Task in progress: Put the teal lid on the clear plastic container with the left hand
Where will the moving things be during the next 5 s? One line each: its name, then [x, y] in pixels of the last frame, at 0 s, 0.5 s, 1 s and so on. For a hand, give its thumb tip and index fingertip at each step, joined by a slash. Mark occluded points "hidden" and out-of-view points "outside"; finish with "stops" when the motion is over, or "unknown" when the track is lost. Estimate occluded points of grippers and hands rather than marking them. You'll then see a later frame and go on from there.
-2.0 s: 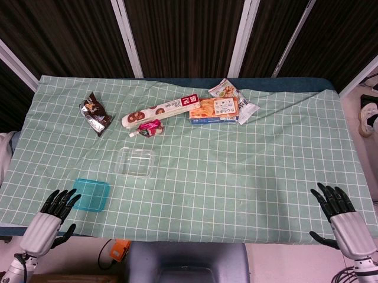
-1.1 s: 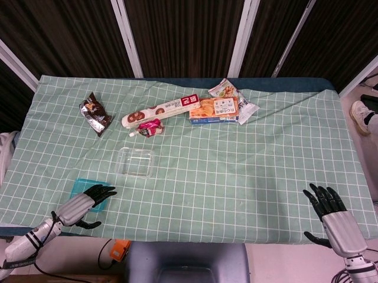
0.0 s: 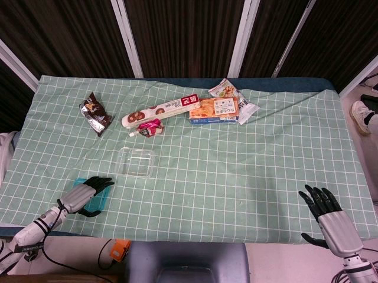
teal plastic lid: [89, 195] [87, 193] [86, 195] [86, 188] [103, 169] [127, 160] [132, 160] [136, 163] [132, 163] stops
left robot hand: [100, 212]/[114, 183] [100, 210]/[113, 183] [98, 211]/[110, 181] [98, 205]/[110, 172] [116, 188]/[129, 153] [141, 177]/[154, 145] [146, 177]/[158, 146] [150, 179]/[162, 149] [146, 178]/[158, 148] [146, 179]/[156, 149] [145, 179]/[155, 150]

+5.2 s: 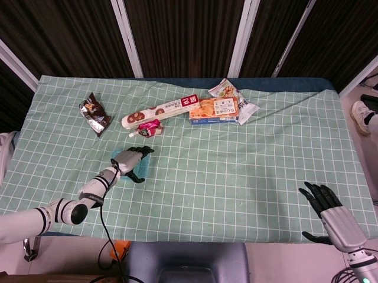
left robot hand: [145, 179]/[154, 150] [143, 180]/[154, 150] [139, 185]/[151, 153] [121, 195]/[134, 163] [114, 198]/[127, 167] [113, 198]/[126, 168] [115, 184]/[127, 160] [116, 170]/[127, 151] [115, 169]/[125, 151] [115, 171]/[126, 152] [116, 172]/[126, 153]

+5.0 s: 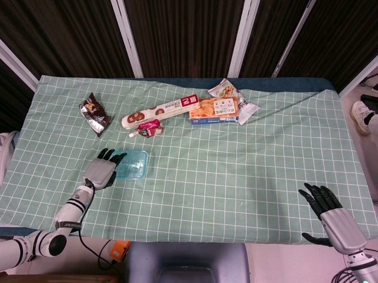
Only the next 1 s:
left robot hand: [116, 172]/[126, 153] [118, 173]/[128, 152] [93, 197]/[99, 167]

